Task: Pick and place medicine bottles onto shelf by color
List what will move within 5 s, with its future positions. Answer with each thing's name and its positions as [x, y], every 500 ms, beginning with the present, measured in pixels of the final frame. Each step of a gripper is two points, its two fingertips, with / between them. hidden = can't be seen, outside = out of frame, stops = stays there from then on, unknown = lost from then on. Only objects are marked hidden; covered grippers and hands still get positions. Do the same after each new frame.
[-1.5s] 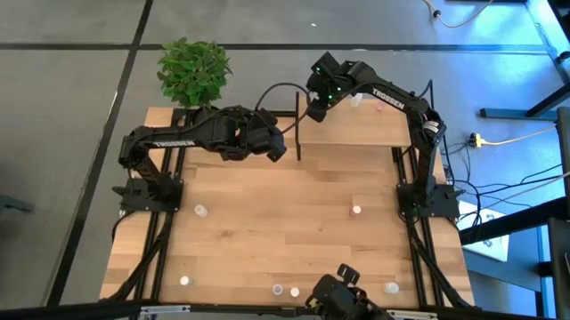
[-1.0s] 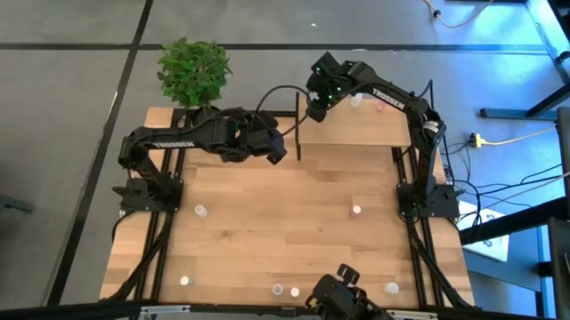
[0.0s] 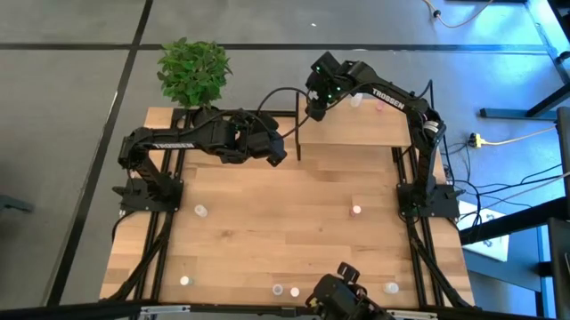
robot's left gripper: [261, 121]/[277, 137] [261, 121]/[277, 137] [261, 121]/[277, 137] [261, 121]/[277, 137] [261, 121]/[277, 137] [261, 121]/[277, 137] [261, 121]/[277, 137] [257, 126]/[272, 143] [254, 156]/[263, 178] [250, 186]/[254, 209] [247, 198]/[249, 222]
robot's right gripper: [312, 106]/[317, 99] [315, 97]/[321, 88] [315, 107]/[318, 100] [318, 111]/[318, 110] [318, 111]/[318, 111] [316, 107]/[316, 107] [318, 110]/[318, 110] [323, 119]/[323, 119] [338, 150]/[338, 150] [348, 183]/[348, 183] [359, 210]/[359, 210]

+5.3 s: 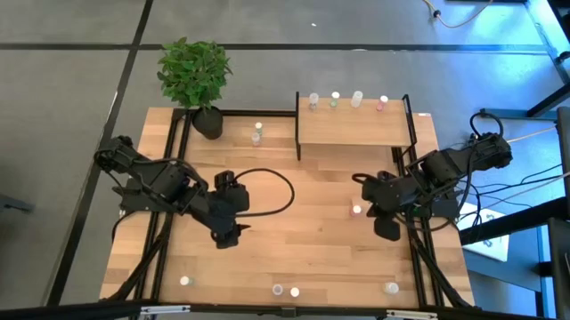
robot's left gripper: [248, 201]/[250, 226] [252, 199]/[258, 223] stops
robot's right gripper: [368, 217]/[368, 216] [380, 217]/[381, 210] [376, 217]/[377, 204] [363, 220]/[362, 208] [362, 218]/[361, 207] [359, 215]/[358, 204] stops

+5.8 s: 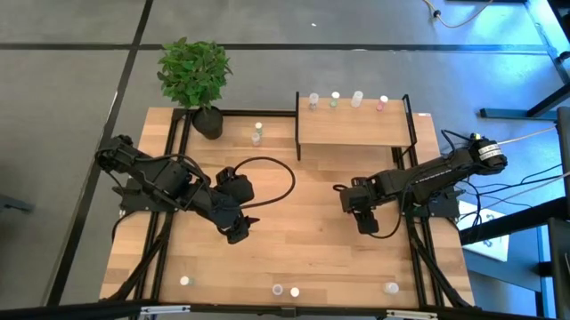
robot's left gripper: [253, 196]/[259, 219] [253, 196]/[259, 219] [253, 197]/[258, 220] [253, 197]/[258, 220] [255, 183]/[263, 207] [258, 169]/[268, 191] [263, 166]/[272, 188] [266, 144]/[280, 165] stops
robot's right gripper: [355, 216]/[354, 206] [355, 216]/[354, 208] [354, 215]/[353, 209] [348, 212]/[348, 206] [350, 186]/[351, 179] [368, 141]/[373, 136] [384, 120]/[391, 117] [385, 115]/[391, 112] stops

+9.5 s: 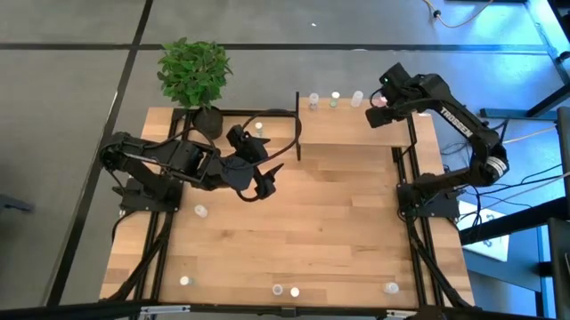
robot's left gripper: [270, 141]/[283, 163] [270, 141]/[283, 163] [270, 141]/[283, 163] [270, 141]/[283, 163] [270, 141]/[283, 163] [270, 141]/[283, 163] [271, 141]/[283, 164] [271, 141]/[283, 164] [272, 150]/[283, 174] [270, 188]/[273, 214] [232, 191]/[241, 212]
robot's right gripper: [383, 119]/[389, 117] [380, 118]/[386, 116] [380, 118]/[386, 116] [380, 118]/[386, 116] [378, 119]/[387, 115] [378, 118]/[388, 114] [381, 113]/[391, 109] [373, 107]/[381, 101] [375, 141]/[379, 131] [374, 182]/[370, 168] [364, 197]/[359, 183]

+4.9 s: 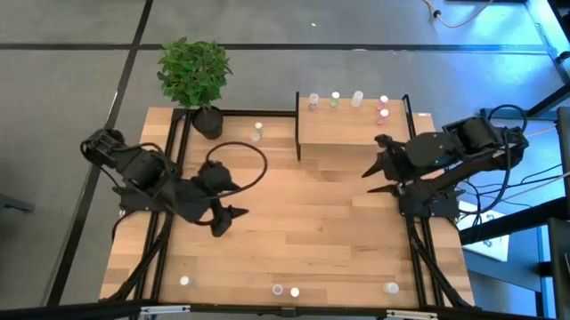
robot's left gripper: [240, 190]/[247, 211] [209, 209]/[218, 229] [208, 207]/[216, 230] [213, 207]/[219, 231] [221, 213]/[223, 238] [229, 217]/[225, 245] stops
robot's right gripper: [367, 193]/[362, 179] [342, 215]/[338, 200] [376, 252]/[372, 238] [398, 289]/[394, 274] [402, 305]/[398, 290] [401, 308]/[397, 294] [401, 308]/[397, 294] [401, 308]/[397, 294] [399, 313]/[394, 299] [390, 305]/[388, 290] [387, 304]/[389, 281]

